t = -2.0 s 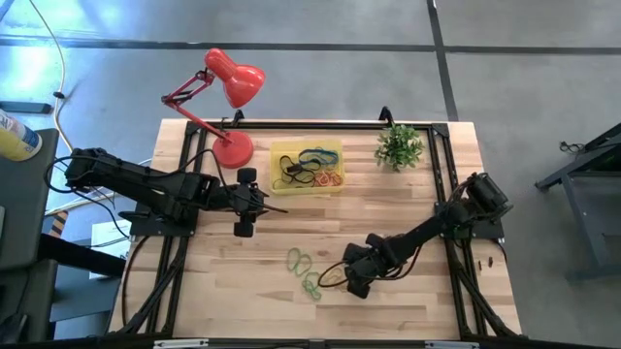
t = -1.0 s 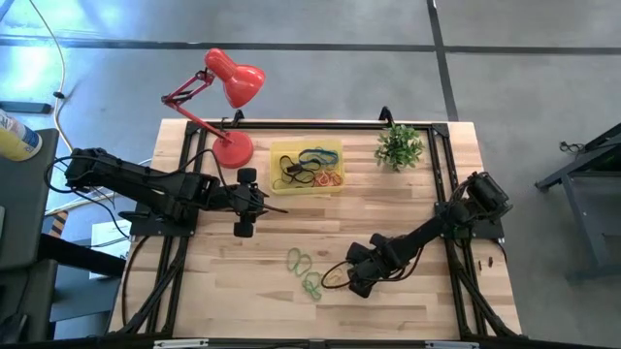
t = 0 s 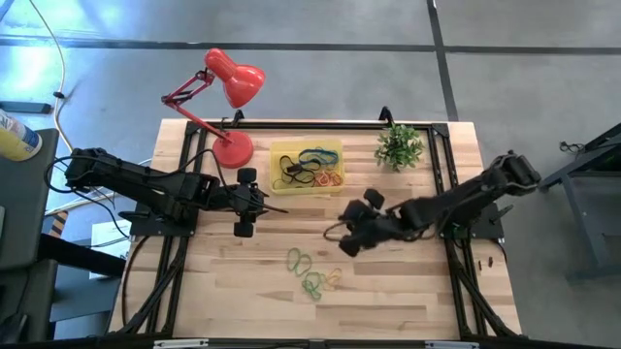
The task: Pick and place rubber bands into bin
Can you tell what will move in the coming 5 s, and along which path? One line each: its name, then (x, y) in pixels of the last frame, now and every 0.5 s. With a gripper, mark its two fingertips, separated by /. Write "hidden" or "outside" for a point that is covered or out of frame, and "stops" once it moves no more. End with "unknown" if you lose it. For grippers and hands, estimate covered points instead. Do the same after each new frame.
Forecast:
yellow rubber band 1: hidden (335, 186) (331, 171) (328, 174) stops
robot's right gripper: (340, 217)/(340, 217) (333, 169)/(333, 168) (338, 144)/(338, 144) (329, 157)/(329, 157) (332, 163)/(332, 163) (330, 169)/(334, 165) (323, 205)/(325, 199) (333, 257)/(333, 248) (330, 281)/(329, 273) stops

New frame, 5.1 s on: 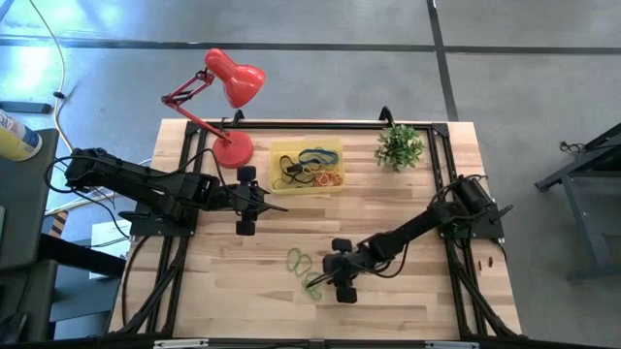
yellow rubber band 2: (332, 278) (332, 278) (330, 279) (326, 274) (322, 255) (320, 216) (320, 177) (321, 164) (319, 169) stops
robot's right gripper: (328, 283)/(328, 275) (328, 283)/(328, 277) (327, 277)/(327, 277) (324, 270)/(324, 270) (320, 251)/(320, 251) (319, 207)/(319, 207) (322, 168)/(322, 168) (327, 148)/(327, 148) (322, 160)/(322, 160) (325, 162)/(325, 162) (323, 170)/(326, 164)

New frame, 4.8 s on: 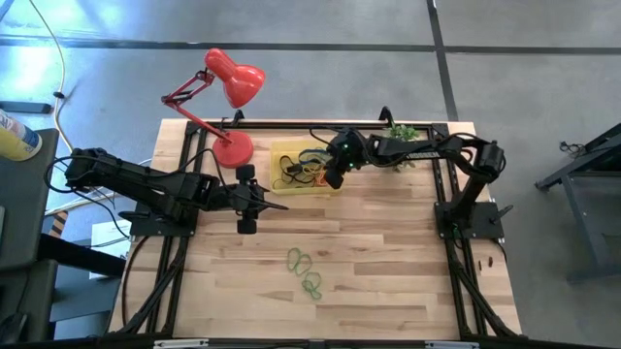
robot's left gripper: (269, 192)/(270, 205) (270, 194)/(270, 207) (277, 223)/(274, 236) (290, 245)/(290, 257) (287, 242)/(290, 254) (289, 239)/(292, 250) (288, 243)/(290, 255) (290, 247)/(291, 257) (288, 252)/(288, 252) (289, 246)/(289, 246) (294, 234)/(294, 234)
robot's right gripper: (324, 168)/(325, 166) (321, 174)/(325, 166) (341, 208)/(341, 198) (372, 227)/(371, 217) (372, 231)/(374, 221) (366, 239)/(368, 230) stops

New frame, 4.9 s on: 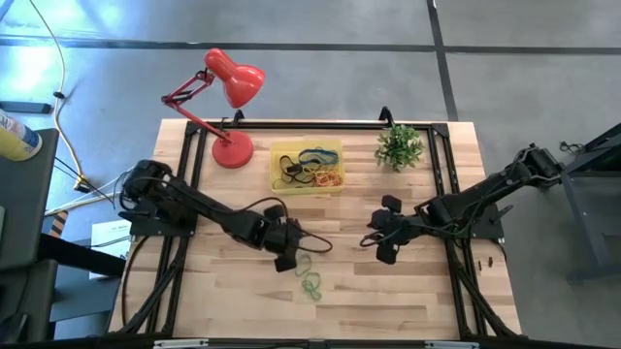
robot's left gripper: (294, 238)/(294, 238) (296, 201)/(296, 201) (288, 155)/(288, 155) (280, 147)/(280, 147) (283, 148)/(283, 148) (281, 145)/(282, 150) (292, 176)/(291, 181) (302, 232)/(300, 236) (304, 256)/(301, 264) (303, 253)/(300, 265) (300, 249)/(299, 257)
robot's right gripper: (365, 237)/(366, 228) (364, 230)/(366, 222) (358, 218)/(361, 210) (355, 208)/(359, 200) (354, 204)/(359, 197) (355, 204)/(359, 197) (356, 207)/(360, 199) stops

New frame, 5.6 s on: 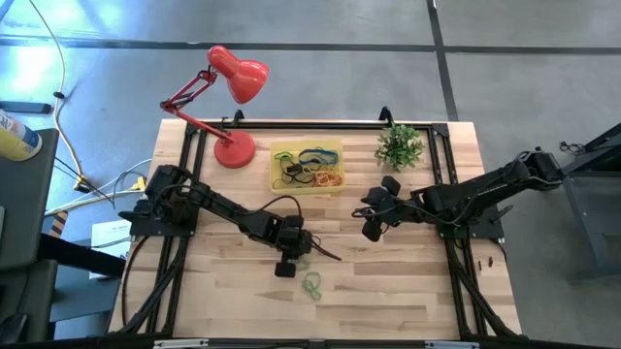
green rubber band 2: (302, 264) hidden hidden hidden hidden hidden hidden (300, 157) stops
robot's left gripper: (300, 254)/(300, 255) (305, 253)/(305, 253) (318, 222)/(318, 222) (303, 166)/(303, 166) (293, 146)/(293, 146) (291, 147)/(291, 149) (296, 158)/(295, 162) (309, 215)/(307, 219) (319, 261)/(315, 265) (317, 290)/(314, 294) (319, 282)/(317, 287)
robot's right gripper: (356, 209)/(360, 201) (358, 210)/(361, 202) (360, 211)/(364, 204) (360, 213)/(364, 206) (359, 211)/(363, 204) (359, 209)/(363, 202) (359, 209)/(363, 202) (359, 210)/(363, 203) (359, 214)/(362, 206) (372, 234)/(374, 226) (375, 240)/(376, 231)

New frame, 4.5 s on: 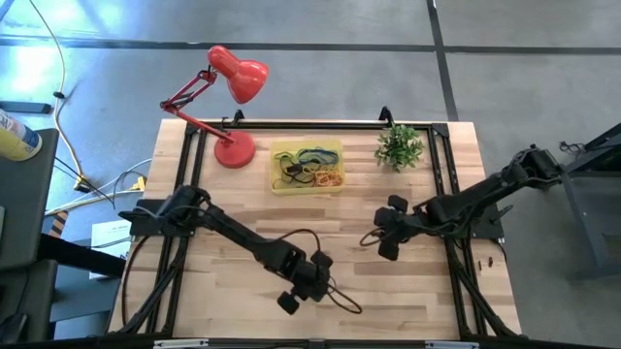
robot's left gripper: (317, 290)/(314, 294) (319, 282)/(317, 287) (317, 286)/(316, 291) (312, 283)/(313, 291) (317, 282)/(318, 297) (317, 287)/(318, 293) (315, 281)/(315, 281) (307, 217)/(307, 217) (303, 173)/(303, 173) (300, 157)/(300, 158) (300, 158)/(298, 166)
robot's right gripper: (372, 234)/(374, 226) (375, 240)/(376, 231) (375, 239)/(377, 231) (376, 239)/(377, 230) (375, 237)/(377, 229) (376, 237)/(377, 228) (370, 238)/(372, 230) (354, 232)/(357, 224) stops

